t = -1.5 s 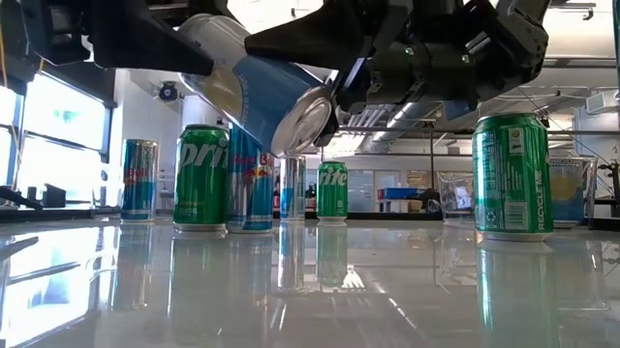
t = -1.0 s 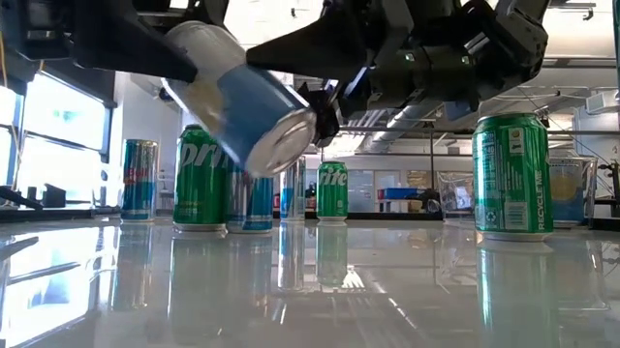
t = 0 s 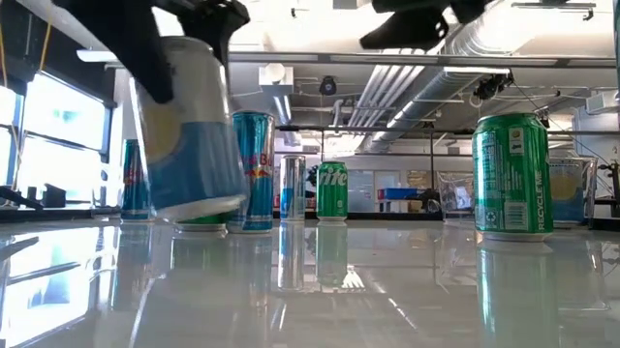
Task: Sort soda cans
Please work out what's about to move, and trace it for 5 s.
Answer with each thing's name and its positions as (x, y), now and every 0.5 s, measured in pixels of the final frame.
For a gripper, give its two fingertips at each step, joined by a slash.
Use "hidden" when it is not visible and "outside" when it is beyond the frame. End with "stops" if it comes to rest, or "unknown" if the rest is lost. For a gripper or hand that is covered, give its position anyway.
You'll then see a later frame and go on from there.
white and blue Spindrift can: (189, 130) (196, 140) (202, 151) (214, 157) (232, 154) (251, 152) (251, 152) (251, 152) (251, 152) (252, 152) (320, 101)
robot's left gripper: (225, 106)/(177, 105) (245, 131)/(195, 123) (240, 87)/(208, 64) (137, 65)/(109, 46) (162, 147)/(159, 120) (193, 103)/(184, 25) (191, 129)/(190, 76) (198, 131)/(200, 77) (198, 130)/(198, 78) (207, 133)/(214, 83) (192, 133)/(196, 68)
robot's right gripper: (372, 11)/(362, 47) (408, 5)/(390, 43) outside/(383, 34) outside outside outside outside/(236, 53) (220, 52)/(244, 92) (229, 61)/(249, 97) (233, 73)/(250, 102) (289, 64)/(301, 80)

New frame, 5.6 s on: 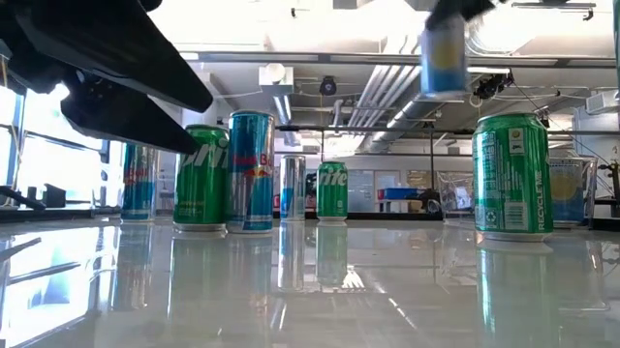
white and blue Spindrift can: (444, 58) (478, 102) (483, 144) hidden hidden hidden hidden hidden hidden hidden hidden
blue and silver Red Bull can: (251, 172) (251, 172) (251, 172) (251, 172) (251, 172) (251, 172) (251, 172) (251, 172) (262, 172) stops
robot's left gripper: (198, 149)/(209, 108) (199, 150)/(210, 110) (209, 152)/(224, 118) (208, 157)/(224, 122) (207, 159)/(221, 123) (207, 159)/(221, 123) (207, 163)/(229, 120) (259, 158)/(291, 143) (324, 116)/(353, 95) (341, 69)/(360, 27) (305, 32)/(319, 2)
robot's right gripper: (426, 26)/(439, 31) (461, 80)/(481, 81) (460, 130)/(481, 129) (464, 161)/(484, 159) (470, 168)/(492, 165) (465, 157)/(489, 155) (435, 93)/(453, 100) (429, 15)/(415, 49) outside (466, 11)/(450, 47) (495, 77)/(485, 101)

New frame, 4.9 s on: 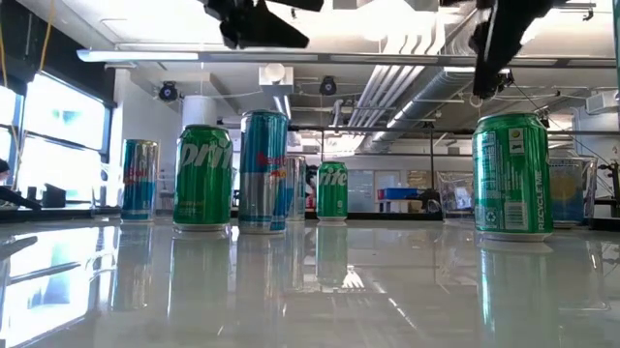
green Sprite can: (512, 177) (512, 177) (512, 177) (511, 177) (511, 177) (511, 177) (509, 177) (506, 178) (497, 179) stops
robot's left gripper: (309, 43)/(323, 9) (296, 16)/outside (292, 30)/(306, 8) (290, 21)/outside (288, 23)/(298, 0) stops
robot's right gripper: (489, 67)/(478, 92) (490, 117)/(486, 125) (507, 138)/(496, 146) (465, 129)/(488, 138) (508, 92)/(471, 104) (519, 108)/(464, 120) (529, 135)/(473, 143) (481, 142)/(485, 148) (461, 98)/(454, 116) (490, 99)/(449, 112) (501, 119)/(457, 131)

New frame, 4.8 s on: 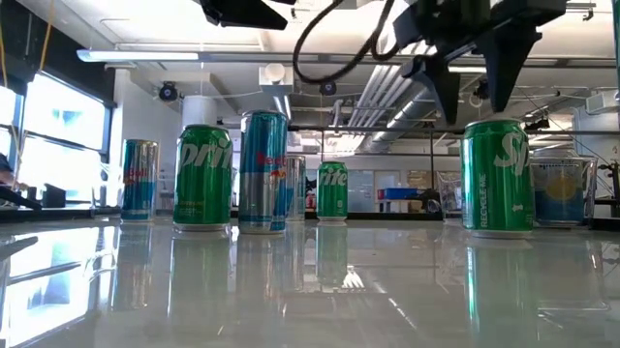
green Sprite can: (497, 179) (502, 179) (479, 175) (446, 197) (440, 206) (443, 207) (425, 206) (411, 206) (404, 205) (407, 205) (412, 205)
robot's left gripper: (288, 24)/(298, 0) (286, 27)/(296, 2) (288, 22)/outside (289, 22)/outside (288, 24)/outside (288, 23)/outside (288, 23)/outside (312, 5)/outside (324, 11)/outside (363, 38)/(364, 21) (364, 144)/(367, 147)
robot's right gripper: (497, 112)/(454, 124) (523, 138)/(475, 149) (484, 144)/(491, 151) (449, 114)/(463, 127) (472, 146)/(462, 147) (468, 201)/(477, 201) (470, 192)/(477, 199) (479, 202)/(484, 204) (449, 172)/(438, 166) (461, 116)/(467, 112) (517, 90)/(518, 103)

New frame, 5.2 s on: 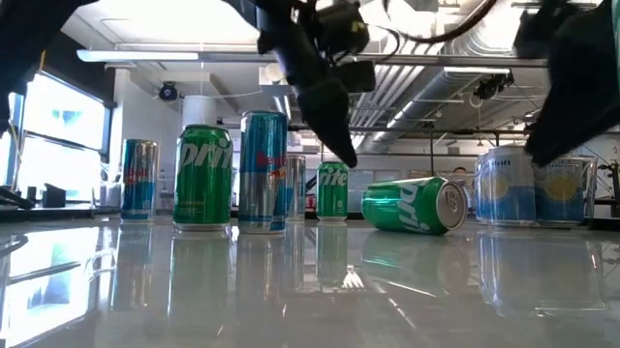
green Sprite can: (414, 206) (415, 206) (421, 206) (427, 207) (430, 207) (427, 206) (426, 205) (434, 201) (465, 165) (448, 111) (417, 80)
robot's left gripper: (354, 167)/(354, 166) (370, 200)/(368, 204) (397, 193)/(397, 195) (396, 205)/(398, 208) (374, 191)/(371, 207) (418, 173)/(404, 199) (411, 212)/(396, 237) (410, 215)/(406, 230) (445, 194)/(448, 195) (432, 133)/(441, 122) (406, 107)/(410, 88)
robot's right gripper: (523, 154)/(533, 164) (443, 173)/(469, 189) (437, 184)/(461, 200) (438, 207)/(461, 217) (445, 208)/(466, 219) (455, 210)/(465, 221) (446, 196)/(451, 210) (458, 140)/(463, 157) (489, 79)/(491, 96) (492, 6)/(489, 29) (468, 36)/(461, 55)

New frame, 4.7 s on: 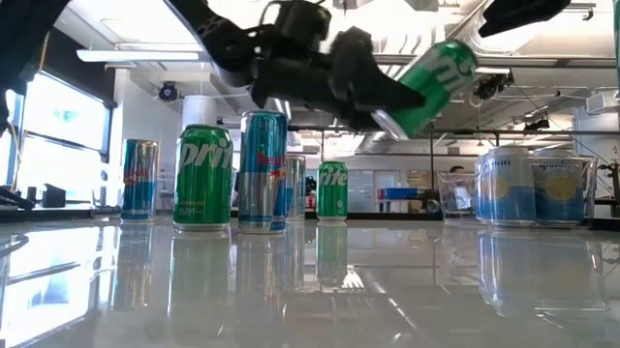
green Sprite can: (425, 90) (412, 74) (398, 66) (386, 62) (384, 61) (384, 63) (388, 76) (388, 77) (387, 76) (391, 83) (390, 82)
robot's left gripper: (417, 117)/(423, 101) (407, 106)/(406, 84) (394, 95)/(375, 64) (393, 94)/(373, 62) (392, 95)/(372, 63) (392, 102)/(375, 73) (386, 118)/(374, 94) (391, 115)/(377, 93) stops
robot's right gripper: (484, 19)/(480, 35) (466, 27)/(449, 50) (440, 31)/(411, 24) (421, 63)/(389, 46) (411, 63)/(385, 48) (411, 60)/(393, 60) (418, 77)/(405, 79) (410, 68)/(395, 78) (408, 67)/(393, 78) (403, 59)/(388, 77) (412, 70)/(395, 78)

